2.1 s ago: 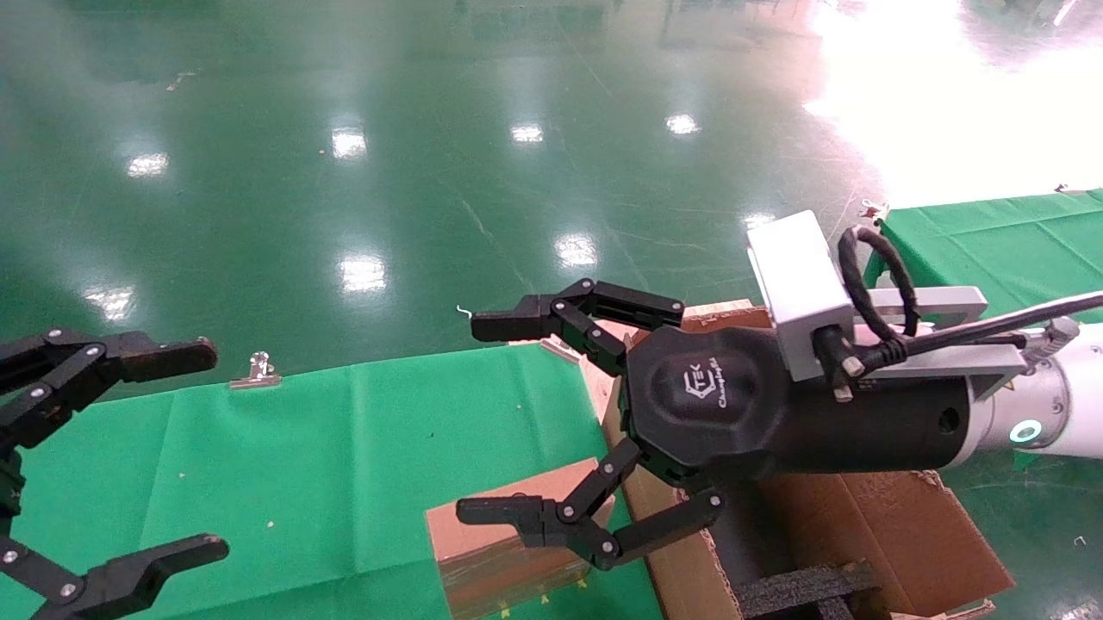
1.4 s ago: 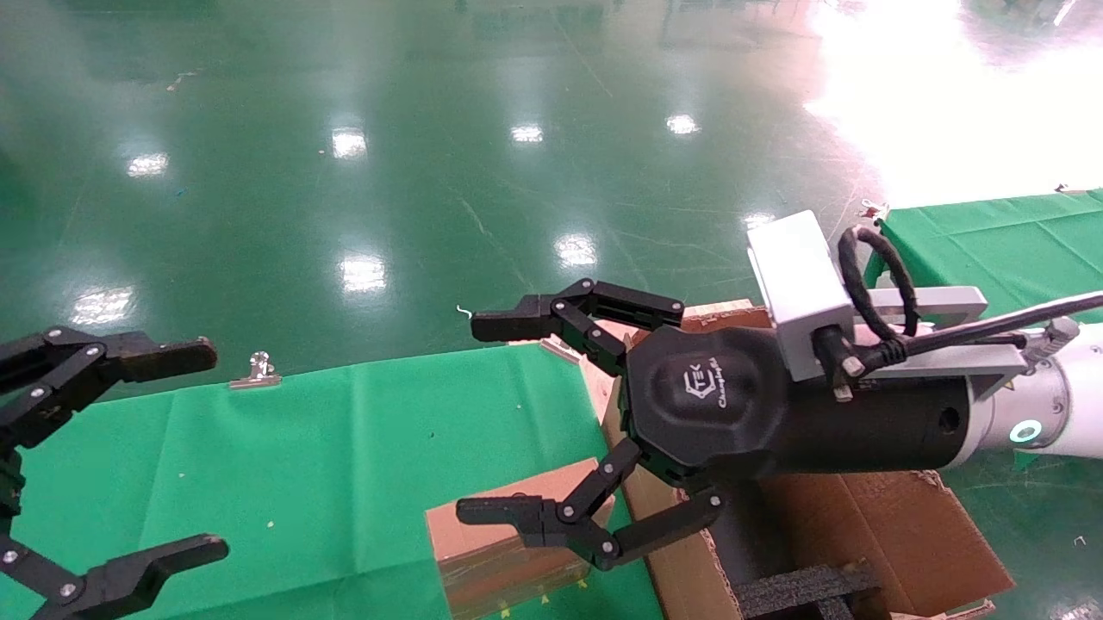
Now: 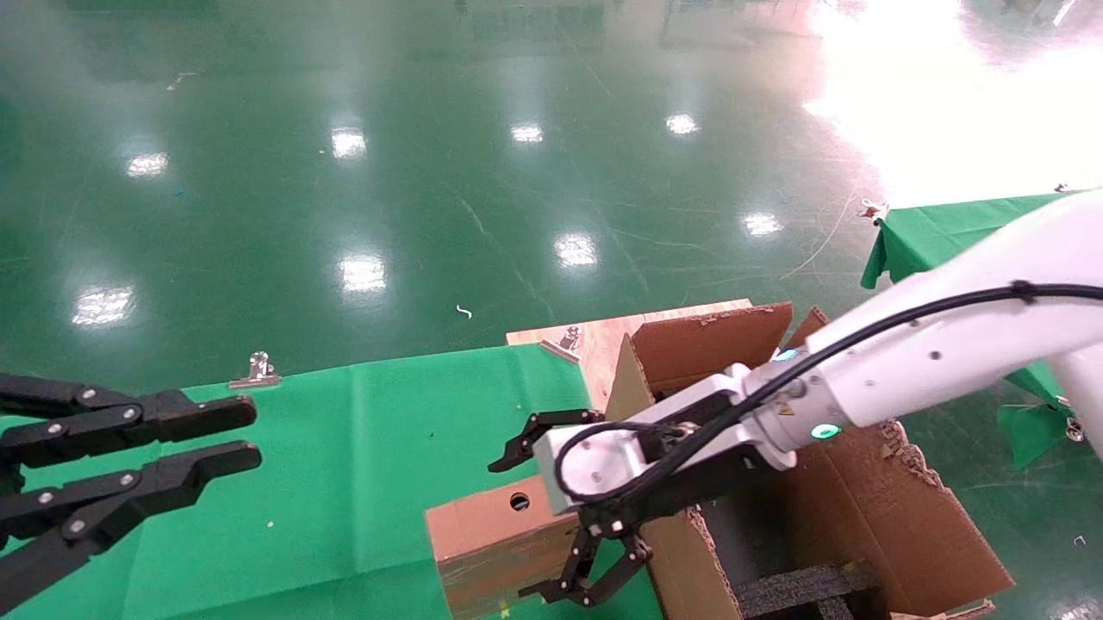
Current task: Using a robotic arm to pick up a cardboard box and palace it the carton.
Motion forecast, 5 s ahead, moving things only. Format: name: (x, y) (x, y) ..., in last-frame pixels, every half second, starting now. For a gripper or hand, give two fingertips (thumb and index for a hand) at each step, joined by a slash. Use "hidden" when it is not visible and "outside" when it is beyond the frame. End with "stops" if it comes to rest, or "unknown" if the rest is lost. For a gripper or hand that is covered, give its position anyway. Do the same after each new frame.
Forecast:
small brown cardboard box: (517, 541) (517, 541) (517, 541) (517, 541) (511, 514) (504, 480) (496, 411) (535, 330) (691, 314) (826, 375) (843, 391)
robot's left gripper: (128, 482)/(125, 438) (130, 465)/(129, 454) (129, 466)/(128, 452) (126, 490)/(122, 432) (108, 536)/(101, 402) (88, 564)/(82, 389) stops
robot's right gripper: (523, 583)/(496, 486) (543, 568)/(505, 487) (551, 568)/(510, 492) (548, 566)/(510, 496) (538, 556)/(513, 510) (525, 527)/(512, 501) (516, 386)/(503, 359) (559, 321)/(547, 292) (734, 295)/(726, 268) (855, 358)/(849, 333) (860, 381)/(854, 355)

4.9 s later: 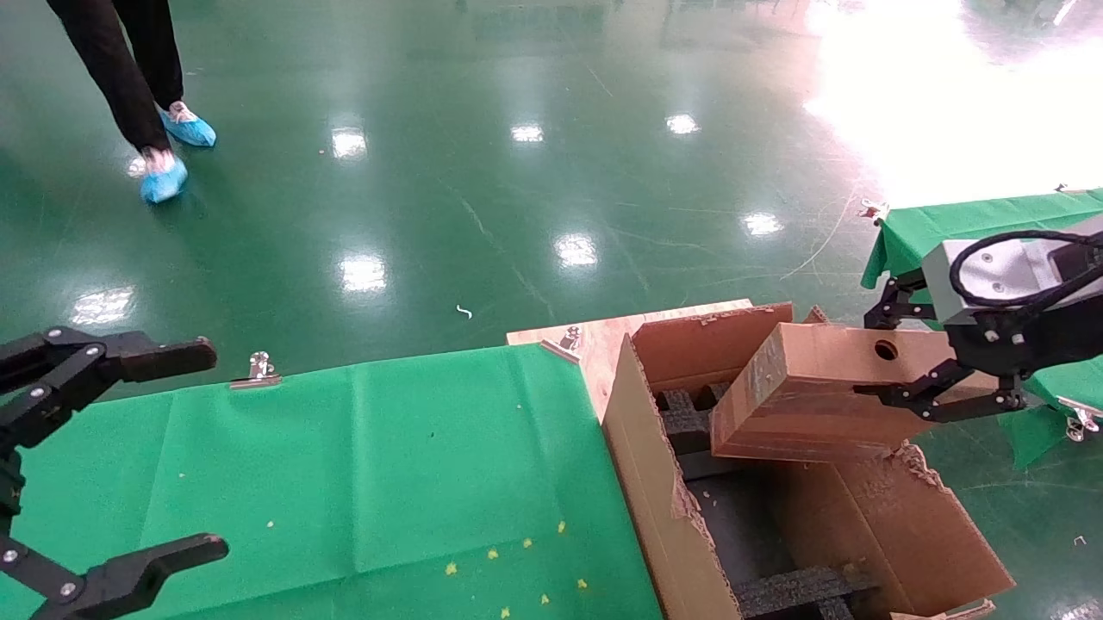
small brown cardboard box: (844, 391) (839, 391) (882, 424) (905, 441) (908, 443) (900, 436) (893, 444) (875, 453) (858, 468) (844, 483) (835, 491)
human hand on the left: outside outside outside outside outside outside (314, 0)/(329, 3) (338, 2)/(352, 12) (341, 0)/(357, 3) (366, 7)/(374, 32) (387, 60)/(384, 93)
human hand on the right: outside outside outside outside outside outside (389, 0)/(365, 2) (415, 5)/(398, 24) (419, 0)/(403, 3) (429, 11)/(412, 39) (409, 65)/(407, 99)
second person's hand: outside outside outside outside outside outside outside outside outside (134, 90)/(148, 100) (106, 101)/(116, 111)
robot's right gripper: (861, 381)/(855, 355) (860, 380)/(856, 356) (884, 395)/(893, 378) (906, 408)/(923, 399) (905, 405)/(923, 397) (905, 394)/(924, 388) (894, 410)/(912, 404) (881, 422)/(898, 416) (861, 441)/(877, 436) (848, 462)/(865, 457) (839, 471)/(855, 467)

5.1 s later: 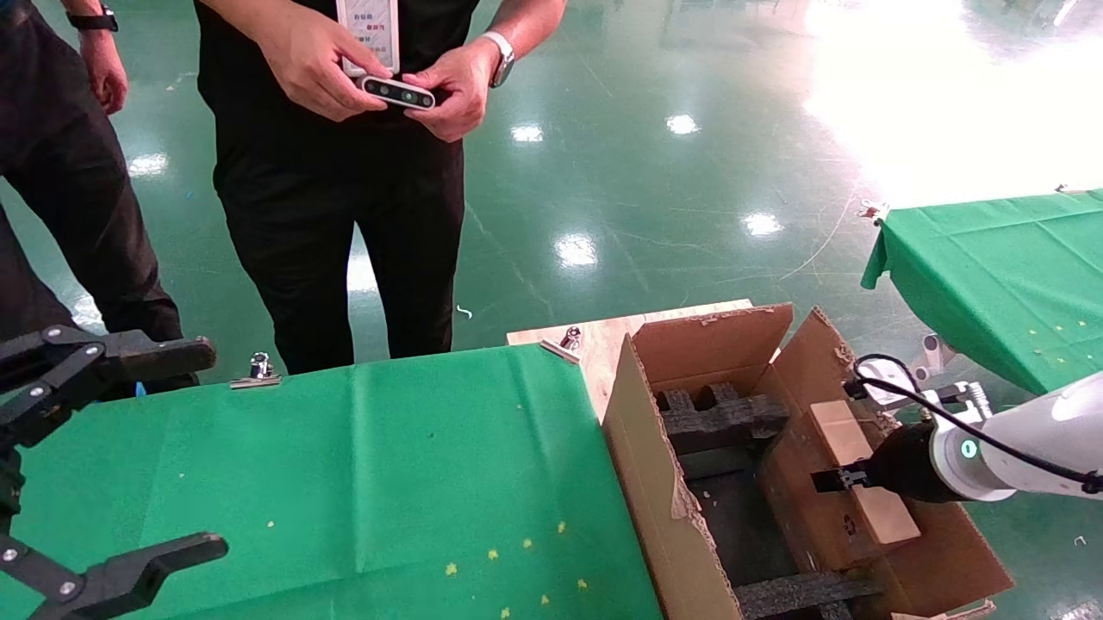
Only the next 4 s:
small brown cardboard box: (834, 493) (830, 498) (825, 503) (824, 502) (810, 503) (793, 506) stops
human hand on the left: (391, 72)/(386, 107) (364, 36)/(355, 57) (336, 0)/(324, 7) outside outside outside outside outside outside
second person's hand: (98, 103)/(109, 114) (54, 95)/(67, 104) (10, 86)/(26, 95) (0, 79)/(9, 86) outside outside outside outside outside
robot's right gripper: (837, 473)/(853, 469) (831, 489)/(846, 485) (824, 494)/(838, 491) (822, 495)/(840, 490) (816, 486)/(852, 477) (780, 422)/(834, 410) (674, 337)/(730, 329) (611, 331)/(665, 324) (567, 357)/(618, 335)

